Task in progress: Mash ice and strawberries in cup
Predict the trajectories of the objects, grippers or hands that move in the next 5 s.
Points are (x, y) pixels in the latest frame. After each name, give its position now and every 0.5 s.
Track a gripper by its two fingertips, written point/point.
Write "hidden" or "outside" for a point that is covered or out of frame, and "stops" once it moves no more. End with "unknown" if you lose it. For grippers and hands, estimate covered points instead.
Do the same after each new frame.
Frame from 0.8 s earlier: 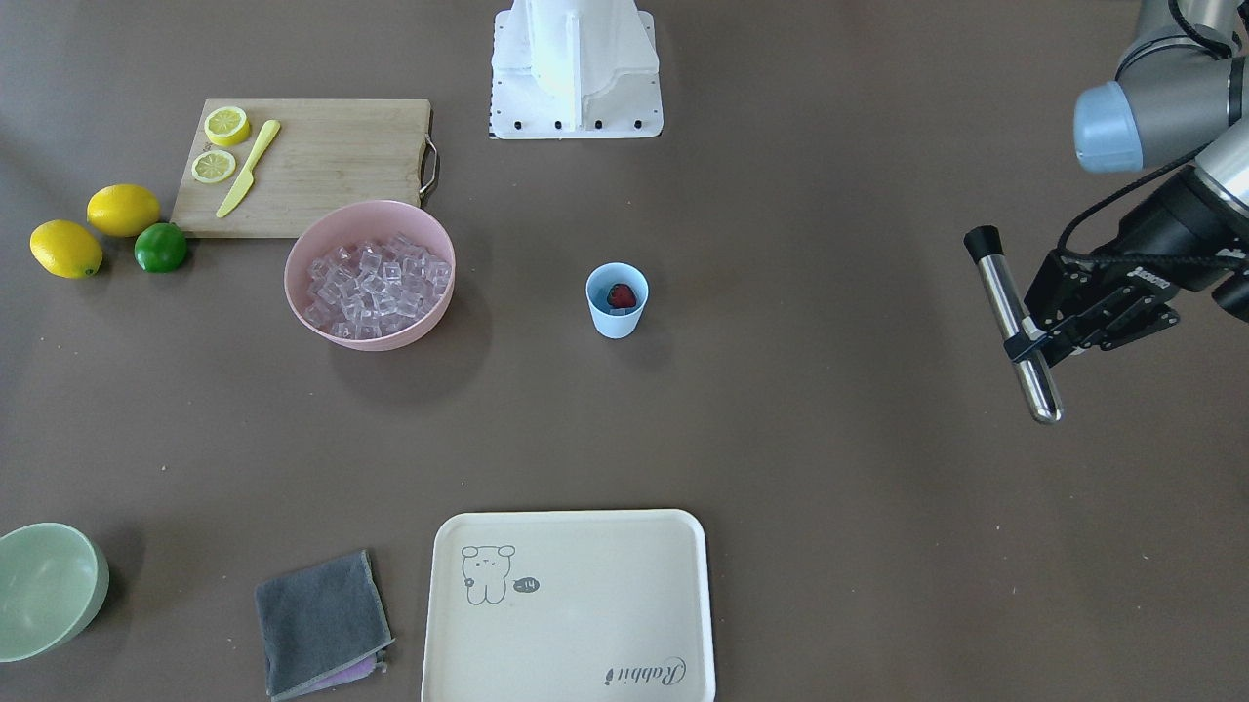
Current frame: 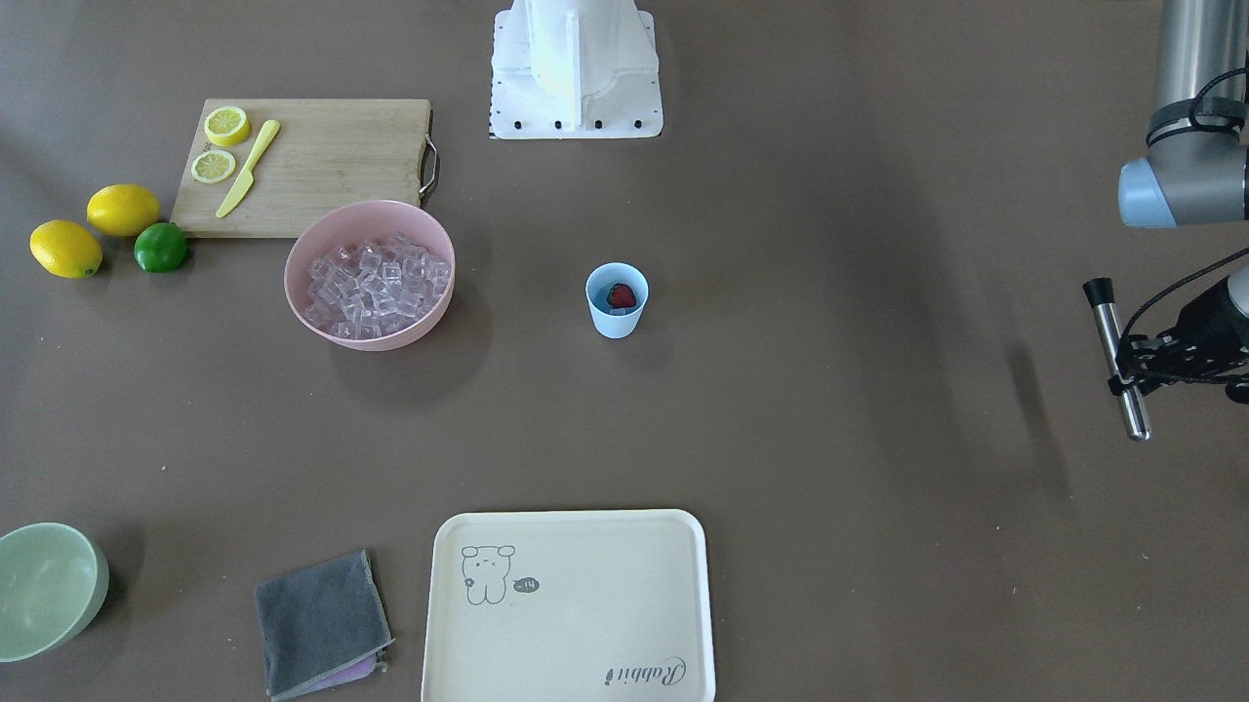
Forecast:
steel muddler with black tip: (1116, 359) (1132, 301) (1123, 292) (1102, 295) (1081, 298) stops
robot's left gripper: (1133, 392)/(1113, 391) (1148, 331)/(1130, 330) (1139, 318)/(1121, 318) (1109, 319)/(1091, 318) (1136, 324)/(1078, 317) (1175, 346)/(1107, 333) outside/(1218, 330) outside outside stops

